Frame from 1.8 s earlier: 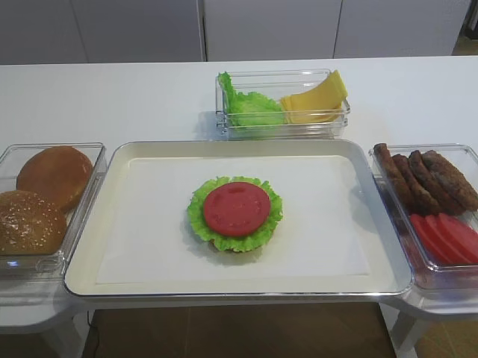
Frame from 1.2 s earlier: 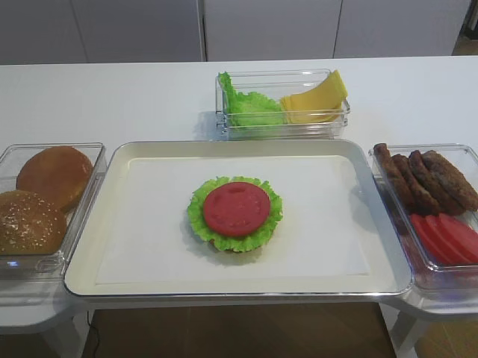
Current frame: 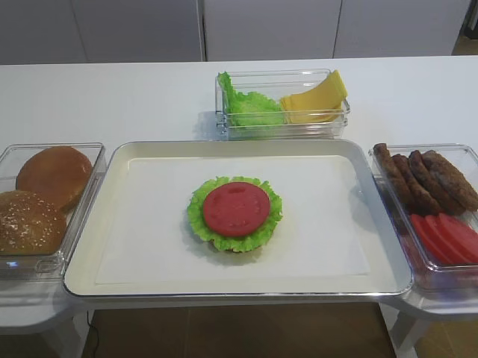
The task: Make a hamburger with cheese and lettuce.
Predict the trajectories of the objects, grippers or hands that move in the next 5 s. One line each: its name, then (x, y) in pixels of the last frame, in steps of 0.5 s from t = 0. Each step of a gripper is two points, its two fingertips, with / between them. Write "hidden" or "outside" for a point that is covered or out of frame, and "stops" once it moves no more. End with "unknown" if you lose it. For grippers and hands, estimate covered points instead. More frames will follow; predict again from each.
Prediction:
brown meat patty: (395, 177) (395, 177) (395, 177) (395, 177) (395, 177) (395, 177) (396, 178) (398, 179) (398, 178) (398, 173) (395, 147)
robot's right gripper: outside outside outside (374, 125)/(420, 119) (368, 162)/(408, 150) (363, 169)/(400, 156) (370, 167)/(392, 159) (373, 165)/(395, 157) (376, 167)/(390, 161) (377, 162)/(388, 158) (377, 134)/(388, 130)

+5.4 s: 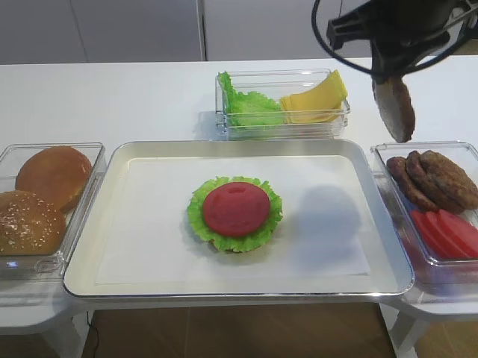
brown meat patty: (394, 106) (357, 83) (280, 144) (269, 164) (259, 180) (257, 182) (255, 183) (249, 192) (242, 201) stops
robot's right gripper: (378, 84)/(390, 80) (341, 50)/(353, 46) (258, 116)/(269, 109) (235, 154)/(245, 147) (234, 163)/(243, 156) (234, 164)/(243, 157) (224, 170)/(243, 155) (206, 181)/(241, 159) (212, 174)/(250, 152) (246, 150)/(284, 140) (338, 112)/(377, 112)

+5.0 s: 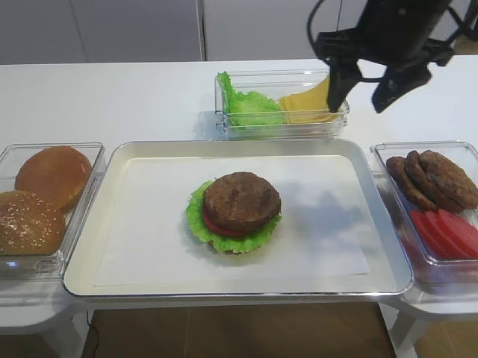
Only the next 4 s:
robot's right gripper: (329, 112)/(367, 112) (443, 114)/outside outside outside outside outside outside outside outside

